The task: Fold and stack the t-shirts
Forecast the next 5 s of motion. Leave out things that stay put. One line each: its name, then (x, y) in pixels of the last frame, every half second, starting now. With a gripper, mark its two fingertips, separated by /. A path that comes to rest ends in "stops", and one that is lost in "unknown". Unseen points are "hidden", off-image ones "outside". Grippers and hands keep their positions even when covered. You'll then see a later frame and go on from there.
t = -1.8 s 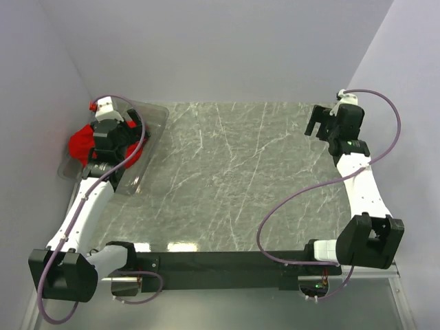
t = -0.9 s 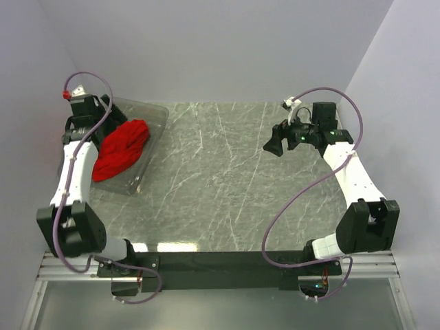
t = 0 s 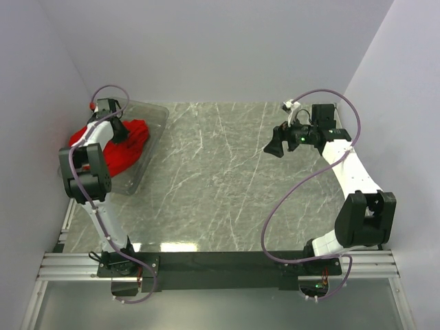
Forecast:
red t-shirt: (111, 147) (131, 123) (179, 94) (196, 128) (203, 142) (203, 142) (203, 142) (203, 142) (203, 142) (204, 143) (228, 157)
robot's left gripper: (125, 139)/(125, 139) (133, 86)/(133, 86) (172, 1)/(172, 1) outside (169, 87)/(193, 85) (145, 124)/(167, 117) (143, 137)/(165, 129) (146, 139)/(167, 131) (148, 147)/(168, 138) (148, 152)/(168, 144) (157, 149)/(176, 141)
robot's right gripper: (264, 149)/(276, 139) (266, 150)/(278, 139) (271, 145)/(284, 134) (284, 140)/(300, 132) (255, 164)/(261, 147) (236, 157)/(236, 139) (236, 157)/(234, 143) (235, 161)/(232, 148) (231, 158)/(231, 157) (229, 133)/(229, 133) (278, 140)/(278, 140)

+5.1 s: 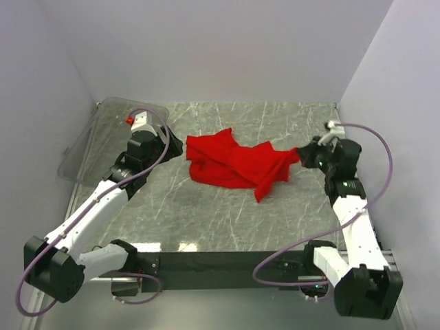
red t-shirt: (239, 164) (254, 168) (254, 168) (254, 168) (252, 160) (251, 152) (240, 152) (236, 145) stops
robot's left gripper: (162, 149)/(181, 142) (178, 153)/(196, 149) (187, 170)/(203, 166) (200, 171)/(214, 168) (207, 171)/(210, 170) (189, 168)/(189, 168) (157, 164)/(157, 164) (141, 130)/(141, 130) (159, 115)/(163, 114) (149, 117)/(166, 112) (152, 161)/(166, 154)
robot's right gripper: (297, 149)/(297, 149) (296, 166)/(314, 163) (240, 162)/(251, 154) (235, 160)/(247, 153) (240, 162)/(240, 162) (279, 126)/(279, 126) (301, 109)/(301, 109) (325, 120)/(325, 120) (318, 125)/(330, 128) (270, 145)/(279, 137) (242, 157)/(249, 148)

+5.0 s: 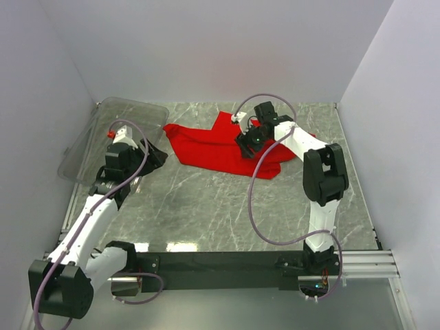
red t-shirt: (235, 146) (235, 146) (239, 146) (250, 150) (265, 155) (265, 156) (265, 156) (263, 156) (259, 162) (254, 168) (253, 171)
robot's left gripper: (152, 162)/(166, 154) (160, 171)/(173, 164) (183, 180)/(197, 174) (203, 176)/(216, 173) (206, 178)/(221, 176) (204, 174)/(219, 174) (202, 172)/(218, 171) (164, 161)/(183, 153) (149, 166)/(169, 156) (149, 171)/(169, 161) (152, 173)/(171, 163)
robot's right gripper: (242, 158)/(249, 149) (247, 159)/(248, 157) (287, 154)/(287, 154) (323, 177)/(323, 177) (331, 189)/(337, 189) (304, 180)/(313, 174) (264, 184)/(267, 174) (232, 180)/(233, 170) (227, 180)/(228, 173) (225, 180)/(225, 180) (241, 131)/(241, 131)

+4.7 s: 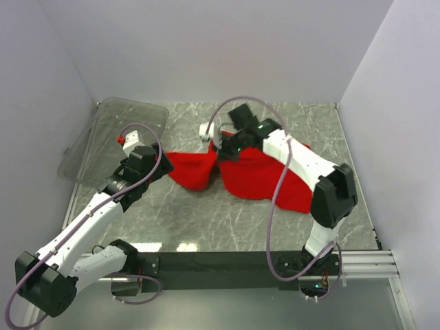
red t-shirt: (252, 171) (254, 171) (255, 170) (256, 170) (256, 171) (256, 171) (254, 167) (252, 163) (252, 162) (256, 164) (257, 166)
robot's left gripper: (150, 171)/(169, 161) (162, 170)/(181, 162) (186, 179)/(202, 175) (160, 168)/(178, 161) (153, 174)/(171, 165) (153, 175)/(171, 166) (153, 175)/(171, 166) (164, 176)/(181, 169) (179, 176)/(195, 170) (200, 164)/(214, 159) (215, 151)/(224, 148)
robot's right gripper: (218, 160)/(218, 160) (249, 145)/(249, 145) (248, 147)/(251, 140) (225, 177)/(224, 169) (222, 181)/(219, 174) (222, 180)/(221, 179) (210, 168)/(210, 168) (192, 130)/(192, 130) (202, 109)/(206, 108) (215, 119)/(223, 112) (245, 156)/(251, 150)

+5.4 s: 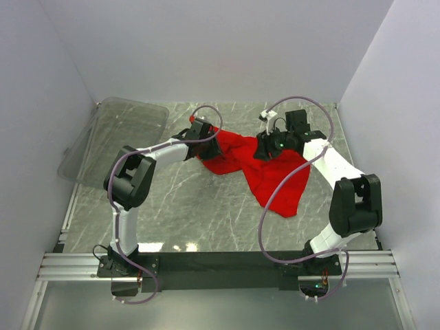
robot's left gripper: (214, 157)/(222, 154) (211, 154)/(220, 151) (214, 156)/(218, 154) (217, 154)/(217, 154) (220, 147)/(220, 147) (220, 155)/(221, 155) (218, 161)/(222, 159) (218, 162)/(222, 159) (219, 159)/(223, 157) (219, 159)/(223, 158) (218, 162)/(223, 160)
robot's right gripper: (254, 157)/(260, 152) (255, 157)/(262, 152) (257, 158)/(263, 153) (263, 169)/(269, 163) (279, 178)/(285, 171) stops

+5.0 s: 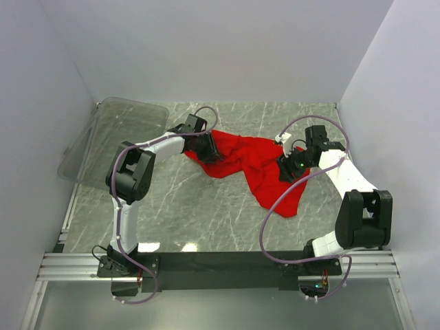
red t-shirt: (255, 166) (255, 166) (254, 166) (254, 166) (254, 166) (254, 166) (254, 166) (253, 166) (248, 166) stops
robot's left gripper: (218, 162)/(223, 160) (218, 162)/(223, 159) (218, 161)/(223, 159) (218, 161)/(222, 158) (217, 161)/(221, 159) (219, 159)/(220, 159) (207, 151)/(207, 151) (197, 155)/(197, 155) (175, 152)/(175, 152) (171, 165)/(171, 165) (170, 169)/(170, 169)
robot's right gripper: (279, 180)/(285, 173) (279, 180)/(285, 173) (279, 180)/(285, 173) (279, 180)/(285, 173) (279, 180)/(285, 173) (279, 180)/(285, 174) (284, 184)/(289, 177) (288, 203)/(292, 194) (285, 203)/(289, 194) (300, 192)/(309, 188) (298, 193)/(307, 191)

